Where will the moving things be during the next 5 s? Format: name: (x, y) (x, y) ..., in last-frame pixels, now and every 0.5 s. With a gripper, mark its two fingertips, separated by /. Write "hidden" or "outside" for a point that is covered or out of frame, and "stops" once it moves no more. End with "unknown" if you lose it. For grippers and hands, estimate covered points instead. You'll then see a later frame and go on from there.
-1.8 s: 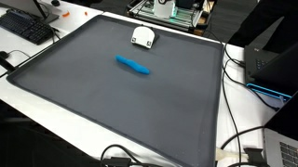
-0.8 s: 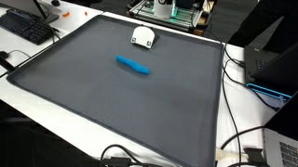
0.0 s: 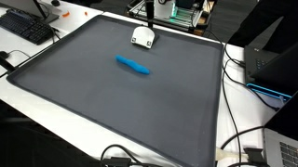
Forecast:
white dough scraper: (143, 37) (143, 37) (143, 37) (143, 37) (143, 37) (142, 37) (142, 37) (141, 38) (142, 34) (142, 28) (143, 23)
gripper: (149, 19)/(150, 27) (148, 24)/(148, 34) (149, 26)/(147, 36) (147, 29)/(145, 38) (146, 31)/(142, 40) (146, 34)/(140, 42) (145, 37)/(140, 43) (143, 41)/(142, 41) (141, 40)/(141, 41) (141, 32)/(141, 32) (146, 29)/(146, 29)

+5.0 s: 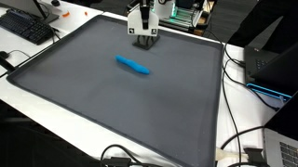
white dough scraper: (143, 23) (145, 34) (147, 45) (147, 49) (147, 51) (145, 56) (141, 63) (139, 67) (139, 69) (139, 69) (142, 67)
gripper: (146, 29)/(146, 29) (150, 38)/(150, 38) (150, 47)/(151, 48) (149, 50)/(150, 51) (149, 51)/(150, 51) (147, 56)/(148, 56) (143, 62)/(144, 62) (141, 65)/(142, 66) (141, 66)/(142, 66) (142, 66)/(142, 67) (145, 64)/(145, 65)

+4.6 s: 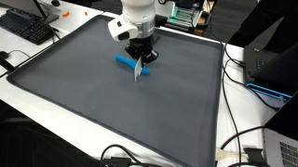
white dough scraper: (139, 69) (143, 66) (148, 66) (142, 61) (137, 60) (134, 60) (135, 62) (135, 63) (136, 64) stops
gripper: (142, 66)/(142, 66) (146, 64)/(147, 64) (149, 64)/(150, 64) (144, 59)/(145, 59) (139, 58)/(140, 58) (137, 58)/(137, 58) (137, 60)/(138, 60) (138, 61)/(138, 61) (139, 62)/(139, 62) stops

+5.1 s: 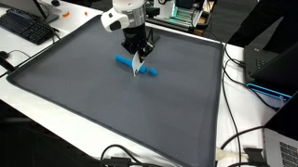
white dough scraper: (138, 63) (132, 58) (129, 57) (129, 57) (129, 59) (129, 60) (130, 62) (132, 62) (130, 60) (123, 54) (122, 54)
gripper: (140, 61)/(141, 62) (135, 57)/(136, 57) (131, 56)/(132, 56) (131, 57)/(132, 57) (132, 58)/(133, 58) (133, 59)/(133, 60) (134, 60)/(135, 60) (135, 61)/(136, 61) (133, 59)/(134, 59) (126, 54)/(127, 55) (122, 53)/(122, 53)

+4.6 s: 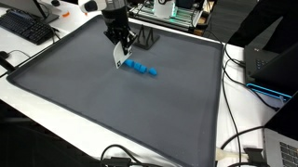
white dough scraper: (122, 53) (122, 54) (122, 55) (123, 56) (123, 57) (123, 57) (123, 55) (124, 49) (127, 41) (134, 35) (137, 31)
gripper: (125, 54)/(125, 54) (122, 53)/(122, 53) (124, 54)/(124, 54) (126, 55)/(126, 55) (127, 56)/(127, 56) (127, 56)/(127, 56) (127, 54)/(127, 55) (127, 49)/(127, 50) (130, 43)/(131, 43) (138, 38)/(139, 38) (140, 34)/(140, 35)

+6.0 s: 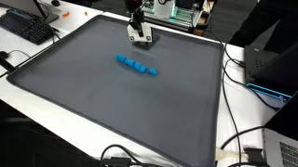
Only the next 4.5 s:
white dough scraper: (140, 32) (140, 34) (142, 36) (142, 37) (142, 38) stops
gripper: (142, 36)/(142, 36) (142, 37)/(142, 37) (144, 40)/(143, 40) (143, 40)/(143, 41) (144, 40)/(143, 42) (146, 37)/(140, 43) (146, 34)/(140, 42) (146, 26)/(142, 35) (142, 13)/(143, 23) (136, 10)/(146, 18)

